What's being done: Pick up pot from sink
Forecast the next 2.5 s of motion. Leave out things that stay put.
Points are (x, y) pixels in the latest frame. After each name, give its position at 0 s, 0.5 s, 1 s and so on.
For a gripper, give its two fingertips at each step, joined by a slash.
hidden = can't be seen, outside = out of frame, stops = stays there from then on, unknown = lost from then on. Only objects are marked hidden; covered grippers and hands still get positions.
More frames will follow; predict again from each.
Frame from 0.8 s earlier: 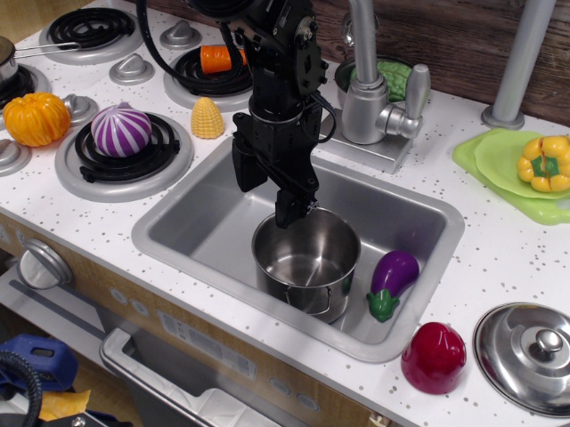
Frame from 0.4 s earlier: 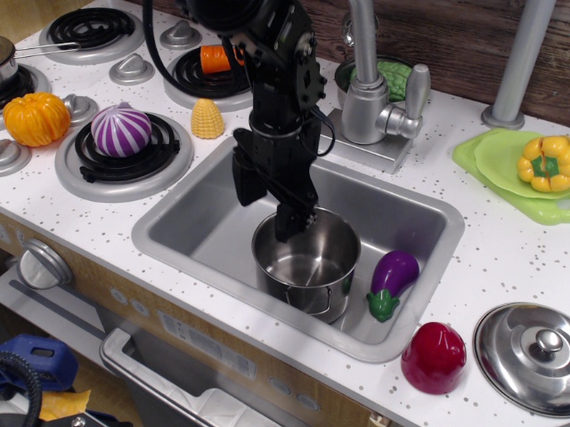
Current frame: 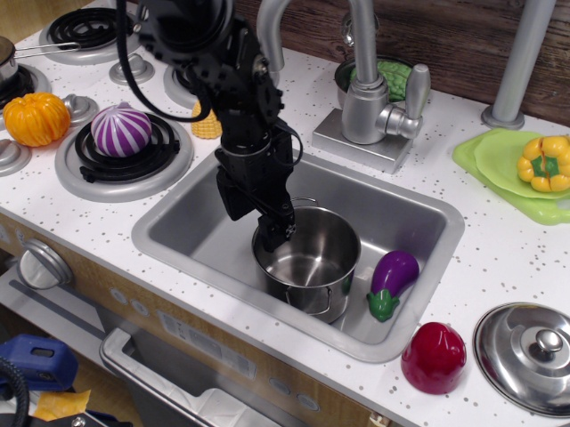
steel pot: (305, 262) (299, 259) (297, 254) (297, 237) (321, 222) (340, 210)
black gripper: (235, 217)/(271, 249) (239, 234)/(262, 254) (255, 234)/(265, 240) (257, 210)/(265, 217) (279, 190)/(288, 197) (297, 174)/(305, 181)

